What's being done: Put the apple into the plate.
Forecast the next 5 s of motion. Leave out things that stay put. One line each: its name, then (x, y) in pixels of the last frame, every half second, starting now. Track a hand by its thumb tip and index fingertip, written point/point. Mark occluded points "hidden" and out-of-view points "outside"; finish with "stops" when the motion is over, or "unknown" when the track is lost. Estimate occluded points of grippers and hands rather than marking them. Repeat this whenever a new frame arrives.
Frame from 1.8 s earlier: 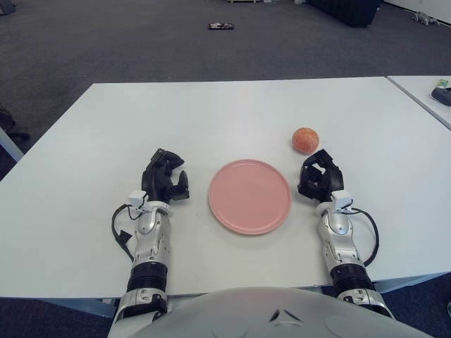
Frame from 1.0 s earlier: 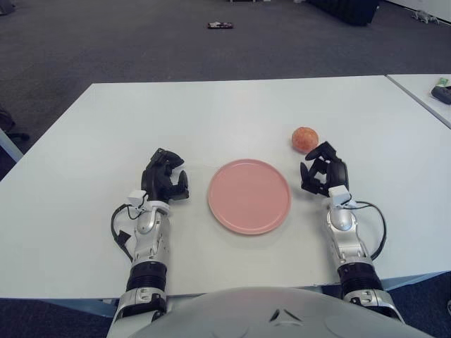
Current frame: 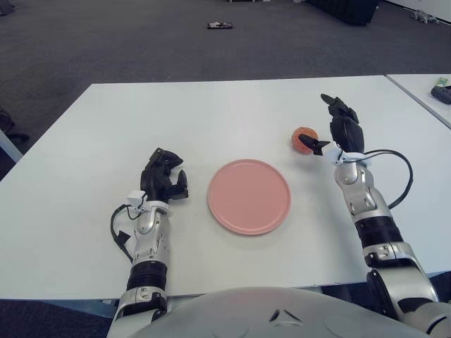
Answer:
right robot hand: (300, 137)/(321, 96) (294, 133)/(319, 87) (289, 137)/(306, 93) (287, 143)/(298, 103) (288, 150)/(296, 115) (289, 152)/(296, 118) (290, 151)/(296, 121) (292, 151)/(297, 127) (295, 149)/(298, 131) (297, 146)/(301, 130) (295, 136)/(300, 121)

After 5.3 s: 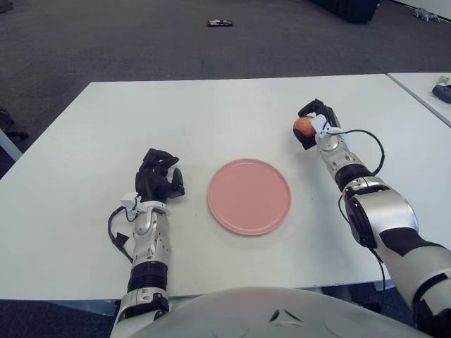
red-yellow apple: (307, 129) (300, 113) (287, 116) (270, 134) (258, 166) (254, 194) (257, 204) (257, 203) (254, 200) (251, 201) (251, 203)
right robot hand: (294, 130)/(299, 115) (290, 113)/(293, 96) (284, 122)/(277, 100) (273, 146)/(257, 123) (265, 180)/(241, 162) (264, 209)/(236, 196) (267, 221)/(239, 209) (265, 220)/(237, 205) (261, 219)/(231, 196) (258, 219)/(219, 182) (258, 218)/(214, 167)

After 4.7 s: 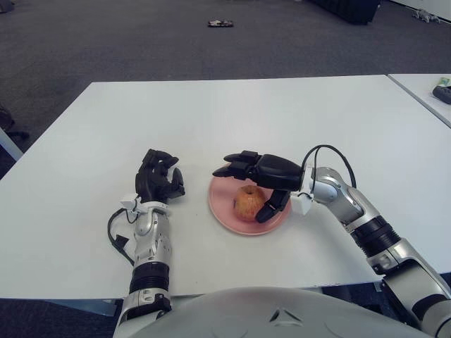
right robot hand: (257, 220)/(214, 174) (258, 216)/(214, 162) (256, 177)/(223, 111) (275, 143)/(259, 108) (290, 128)/(285, 114) (299, 139)/(296, 133) (305, 147)/(302, 144) (307, 153)/(305, 150) (309, 157)/(307, 155) (310, 160)/(309, 157) (309, 162)/(309, 158)

